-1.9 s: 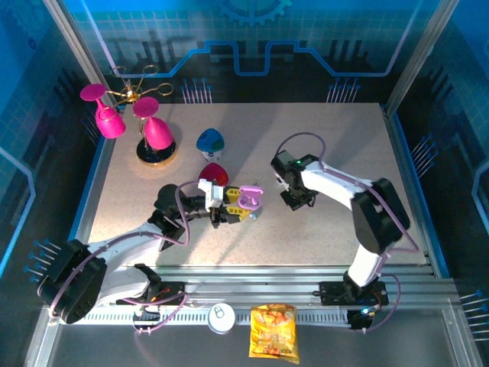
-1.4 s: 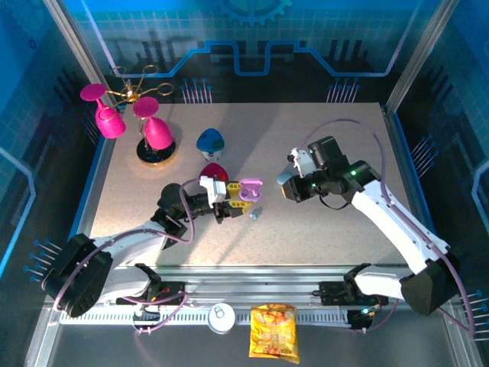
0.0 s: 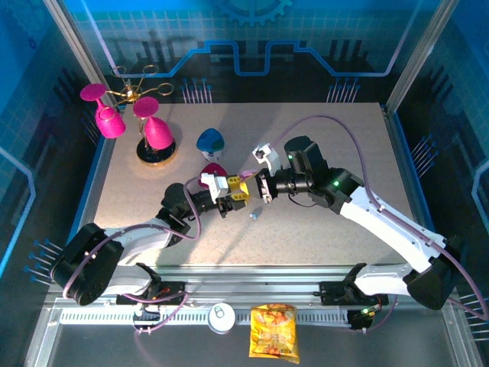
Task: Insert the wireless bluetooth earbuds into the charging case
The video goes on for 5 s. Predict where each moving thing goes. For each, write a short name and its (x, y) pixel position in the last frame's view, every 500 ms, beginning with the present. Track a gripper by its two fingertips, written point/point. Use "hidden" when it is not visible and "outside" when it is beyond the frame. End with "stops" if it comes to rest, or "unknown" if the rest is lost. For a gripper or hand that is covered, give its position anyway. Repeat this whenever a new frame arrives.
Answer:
robot's right gripper: (244, 185)/(244, 185) (244, 181)/(244, 181) (242, 181)/(243, 180) (240, 182)/(245, 178) (241, 180)/(249, 175) (243, 177)/(247, 174) (241, 179)/(248, 174) (238, 184)/(243, 179) (239, 180)/(242, 178) (240, 180)/(246, 176) (250, 173)/(257, 168)

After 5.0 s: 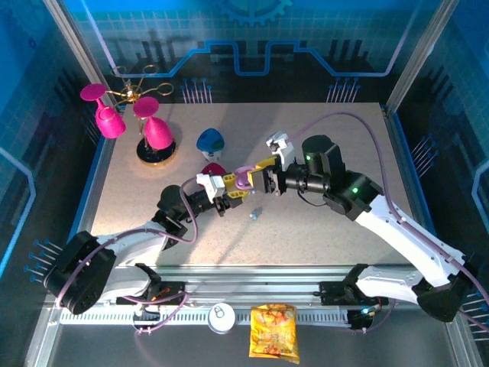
purple earbud charging case: (245, 178) (247, 182) (247, 183) (246, 181) (245, 180) (268, 183) (291, 185) (314, 187) (319, 187) hidden (319, 187)
robot's left gripper: (244, 179)/(248, 188) (246, 182)/(249, 192) (245, 181)/(249, 190) (245, 179)/(249, 188) (245, 178)/(248, 187) (241, 171)/(251, 194) (242, 180)/(254, 207) (244, 180)/(257, 206) (237, 175)/(252, 201) (232, 171)/(249, 196) (227, 173)/(245, 198)
robot's right gripper: (250, 174)/(257, 168) (249, 165)/(258, 161) (256, 178)/(267, 172) (253, 178)/(261, 181) (246, 176)/(249, 179) (251, 177)/(252, 179) (299, 170)/(302, 172) (316, 185)/(319, 187) (317, 178)/(333, 186) (279, 175)/(296, 180) (272, 173)/(286, 177)

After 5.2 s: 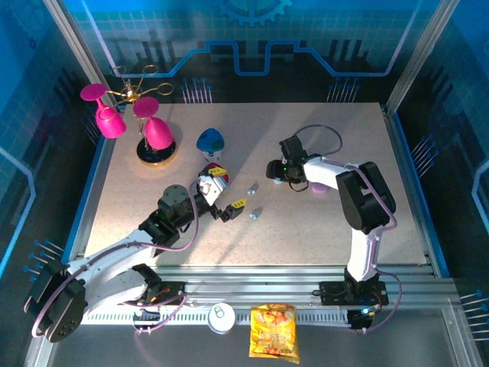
light blue earbud charging case: (281, 178) hidden hidden hidden hidden hidden hidden (268, 186) (262, 198) (257, 206) (256, 209)
robot's left gripper: (227, 173)/(245, 198) (227, 173)/(245, 197) (225, 173)/(243, 197) (222, 171)/(242, 194) (223, 172)/(242, 195) (223, 172)/(242, 194) (223, 172)/(242, 194) (237, 179)/(249, 206) (251, 195)/(252, 220) (255, 202)/(254, 220) (255, 207)/(254, 218)
robot's right gripper: (271, 173)/(285, 176) (269, 177)/(279, 176) (265, 184)/(274, 181) (266, 197)/(273, 192) (264, 197)/(282, 190) (266, 201)/(280, 196) (270, 200)/(277, 197) (267, 194)/(272, 189) (263, 212)/(264, 205) (259, 214)/(260, 206) (258, 218)/(259, 210)

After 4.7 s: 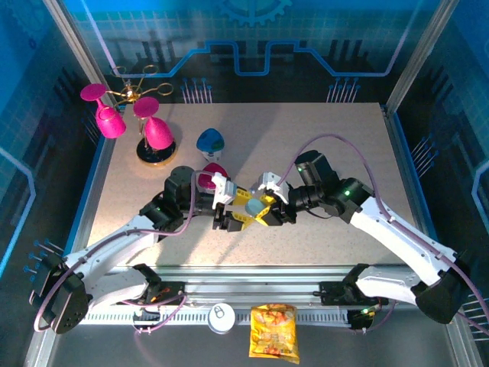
light blue earbud charging case: (256, 207) (256, 209) (258, 207) (258, 207) (257, 204) (251, 195) (250, 194) (250, 193) (250, 193) (250, 192) (251, 189)
robot's left gripper: (255, 203)/(254, 220) (254, 209)/(254, 218) (255, 206)/(254, 216) (255, 208)/(254, 218) (254, 206)/(253, 215) (246, 192)/(247, 200) (247, 192)/(247, 201) (247, 194)/(247, 203) (247, 194)/(247, 203) (247, 194)/(247, 203) (247, 188)/(247, 211)
robot's right gripper: (258, 215)/(259, 208) (258, 218)/(259, 210) (259, 215)/(262, 199) (266, 201)/(272, 185) (269, 202)/(277, 181) (272, 202)/(280, 179) (257, 202)/(265, 183) (262, 187)/(270, 173) (258, 189)/(261, 182) (259, 187)/(259, 187) (261, 183)/(261, 183)

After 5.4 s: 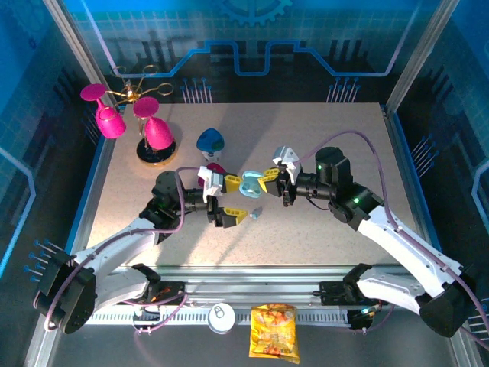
robot's left gripper: (247, 187)/(247, 212) (247, 186)/(247, 212) (247, 191)/(248, 204) (247, 191)/(248, 203) (245, 189)/(246, 199) stops
robot's right gripper: (260, 179)/(260, 179) (256, 185)/(256, 185) (256, 187)/(256, 187) (254, 190)/(261, 174) (268, 180)/(282, 159) (256, 195)/(267, 173) (251, 195)/(260, 173) (250, 194)/(258, 176) (255, 184)/(262, 171) (254, 184)/(257, 177) (266, 181)/(274, 166)

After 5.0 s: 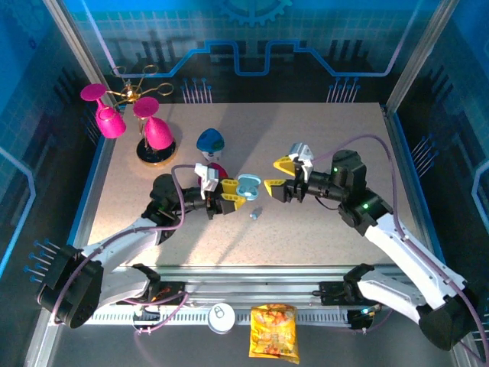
robot's left gripper: (244, 189)/(245, 197) (239, 182)/(241, 190) stops
robot's right gripper: (266, 181)/(274, 166) (279, 172)/(292, 166) (253, 186)/(265, 182) (238, 183)/(248, 179) (243, 190)/(251, 188) (244, 191)/(251, 189) (241, 183)/(248, 179) (242, 192)/(248, 189) (244, 193)/(249, 191) (247, 197)/(250, 195) (247, 198)/(250, 196)

